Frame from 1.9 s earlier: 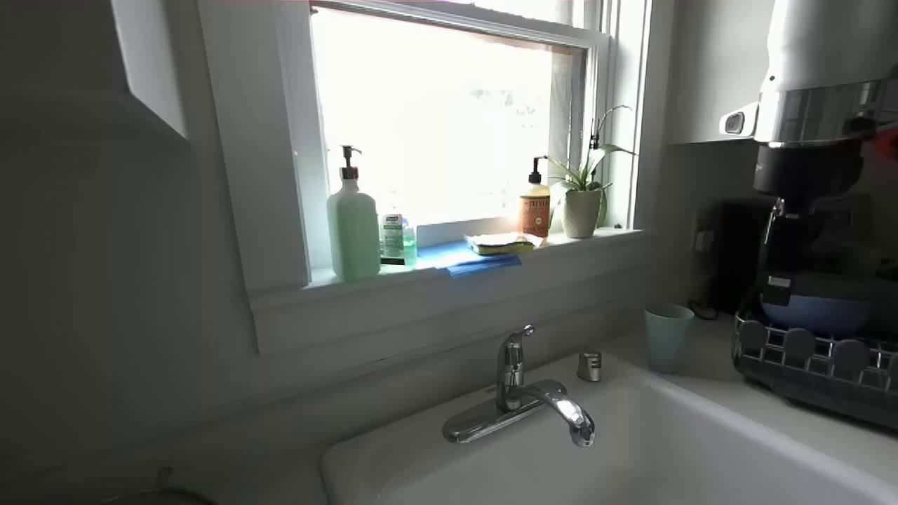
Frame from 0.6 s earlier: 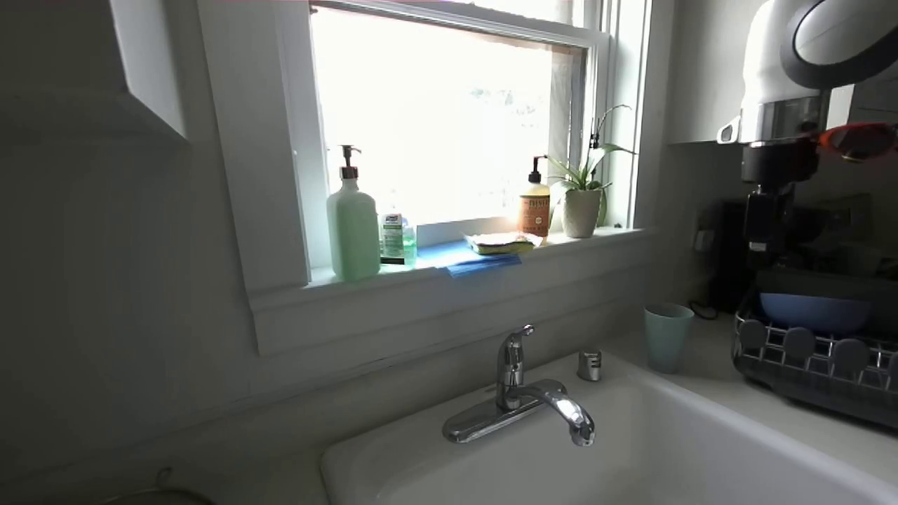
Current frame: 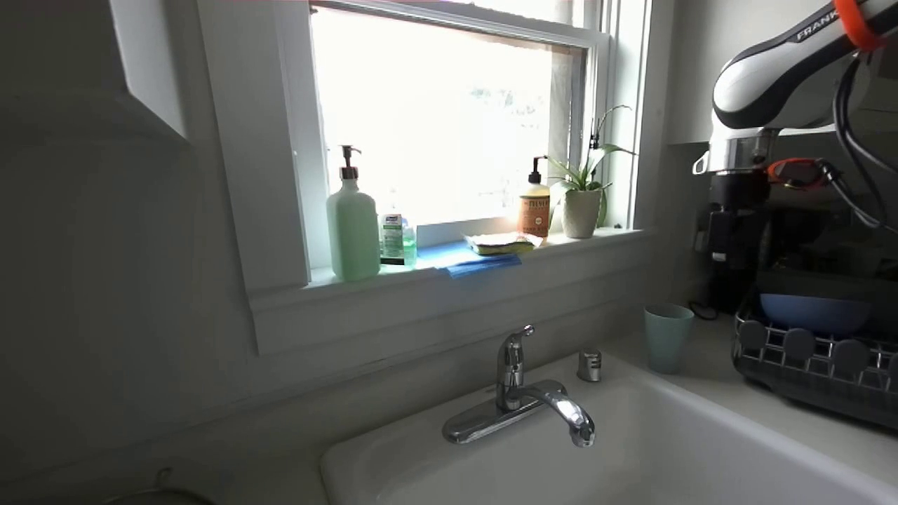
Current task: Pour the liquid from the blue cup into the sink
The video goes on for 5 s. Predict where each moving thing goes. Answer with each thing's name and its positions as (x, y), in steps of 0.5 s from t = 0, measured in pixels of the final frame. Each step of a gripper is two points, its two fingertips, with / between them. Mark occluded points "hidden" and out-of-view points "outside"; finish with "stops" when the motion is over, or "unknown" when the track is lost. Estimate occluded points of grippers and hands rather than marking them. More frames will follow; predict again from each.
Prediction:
light blue cup: (668, 337) (668, 337) (668, 337) (668, 337) (663, 337) (657, 338) (652, 340) (661, 354) (668, 366) (661, 362) (642, 355)
gripper: (739, 268)/(722, 275) (734, 273)/(714, 279) (714, 287)/(692, 292) (693, 303)/(672, 307) (675, 317)/(665, 319) (661, 321)/(660, 322) (659, 321)/(658, 322) (662, 325)/(662, 326) (660, 342)/(661, 344) (651, 340)/(651, 342) (629, 338)/(630, 340)

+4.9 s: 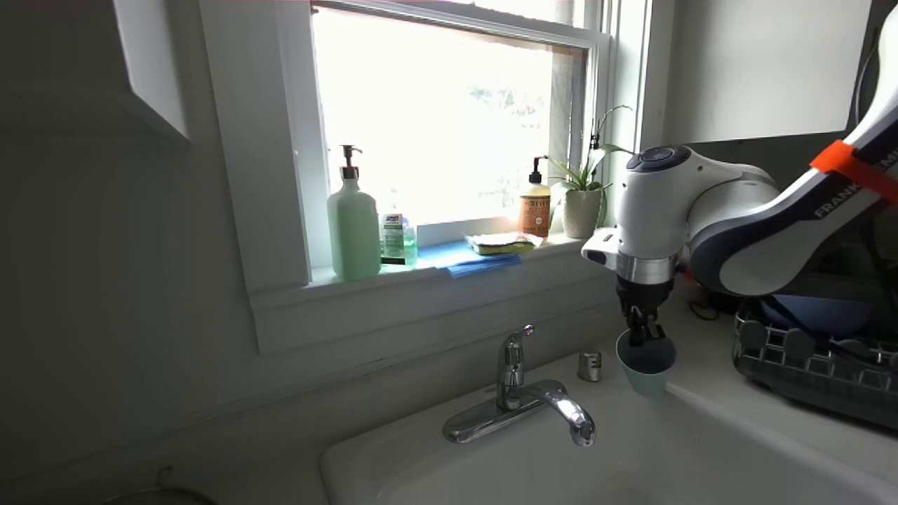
light blue cup: (645, 361) (632, 339) (632, 340) (635, 339) (637, 337) (646, 343) (656, 343) (663, 333) (676, 316) (686, 306) (685, 309)
gripper: (634, 341)/(634, 343) (616, 321)/(618, 324) (619, 316)/(619, 319) (622, 313)/(623, 316) (626, 310)/(626, 313) (635, 317)/(635, 320) (646, 328)/(647, 331) (660, 317)/(661, 319) (667, 293)/(667, 294) (683, 286)/(683, 288) (681, 293)/(681, 294)

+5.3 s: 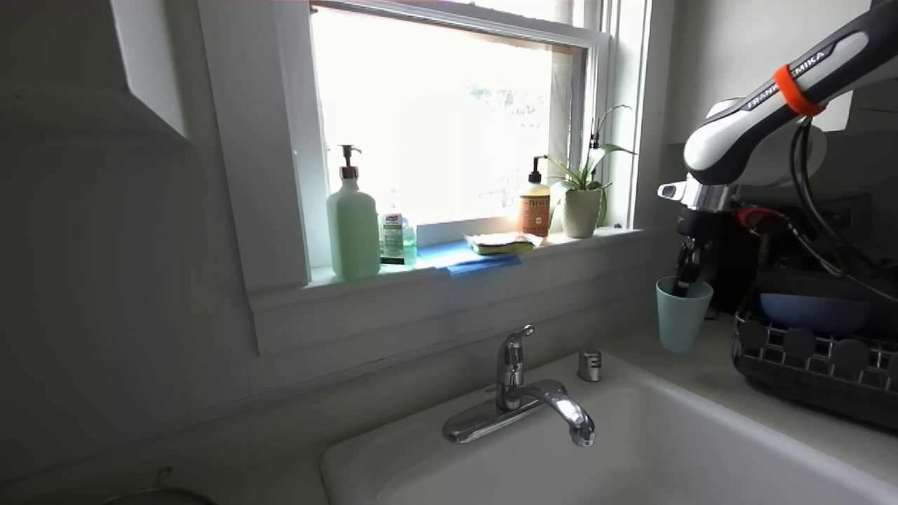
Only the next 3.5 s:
light blue cup: (682, 313) (675, 318) (667, 325) (658, 332) stops
gripper: (679, 296)/(679, 297) (673, 302)/(672, 303) (668, 311)/(668, 312) (657, 319)/(657, 320) (653, 303)/(651, 310) (648, 270)/(647, 279) (652, 261)/(649, 271) (663, 261)/(655, 272)

